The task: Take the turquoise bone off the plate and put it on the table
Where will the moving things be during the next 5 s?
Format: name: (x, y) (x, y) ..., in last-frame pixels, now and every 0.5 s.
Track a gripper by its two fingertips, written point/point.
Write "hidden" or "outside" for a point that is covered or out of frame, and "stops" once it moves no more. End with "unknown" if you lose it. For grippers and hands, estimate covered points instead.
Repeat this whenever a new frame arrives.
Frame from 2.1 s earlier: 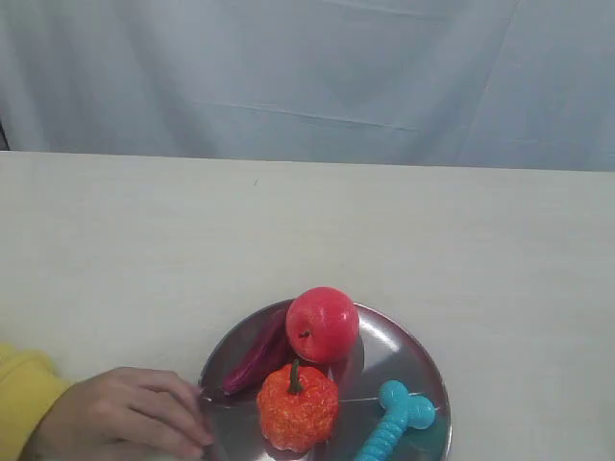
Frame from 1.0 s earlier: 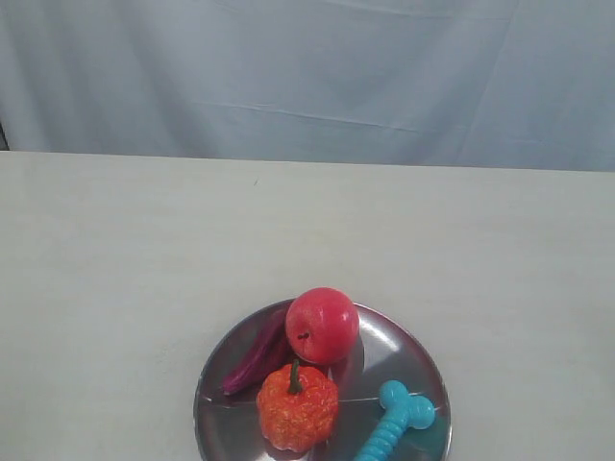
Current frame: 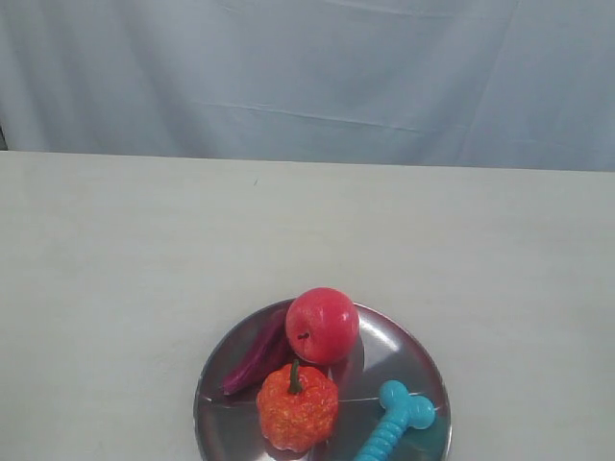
robot's right gripper: outside (516, 127)/(516, 127) (557, 118)/(557, 118) outside (536, 228)/(536, 228) (494, 221)/(494, 221) (439, 260)/(501, 240) (422, 346)/(452, 292) (440, 459)/(415, 343) (436, 454)/(393, 346) outside/(373, 370)

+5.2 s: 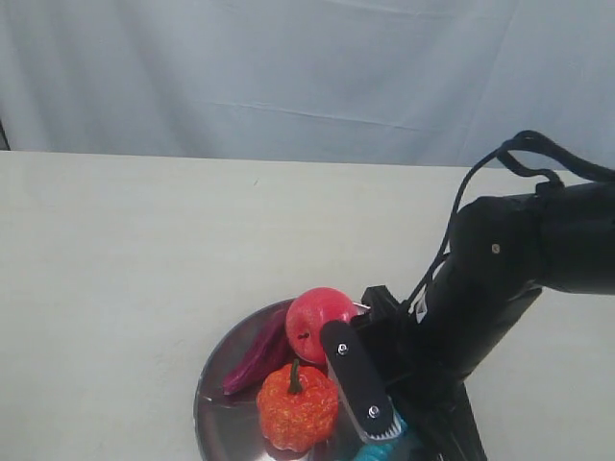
turquoise toy bone: (381, 442) (381, 442) (381, 442) (380, 444) (378, 446) (376, 449) (369, 394) (378, 337) (502, 249) (503, 268) (490, 314)
red apple: (322, 325) (322, 325) (322, 325) (323, 324) (324, 324) (325, 324) (334, 316) (339, 306) (352, 309) stops
orange toy pumpkin: (298, 407) (298, 407) (298, 407) (298, 407) (298, 406) (299, 405) (307, 383) (301, 355) stops
purple sweet potato: (261, 352) (261, 352) (261, 352) (262, 351) (263, 350) (263, 349) (262, 342) (260, 337) stops
robot's right gripper: outside/(361, 375) outside/(364, 392) outside/(363, 397) outside/(363, 396) outside/(366, 412) outside/(371, 427) (365, 432)/(359, 392) (365, 360)/(382, 328) (475, 249)/(513, 235) (481, 271)/(520, 266) (470, 323)/(505, 321)

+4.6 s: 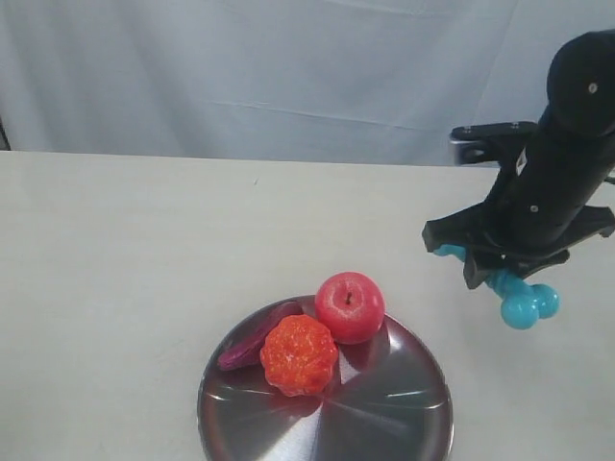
turquoise toy bone: (497, 277) (488, 323) (485, 334) (485, 343) (482, 339) (484, 339) (476, 349) (470, 357) stops
robot's right gripper: (469, 280)/(507, 277) (470, 331)/(505, 329) (466, 338)/(500, 336) (465, 348)/(499, 346) (464, 344)/(497, 342) (467, 342)/(498, 338) (470, 343)/(497, 340) (459, 344)/(508, 339) (485, 313)/(521, 310) (505, 229)/(506, 229) outside

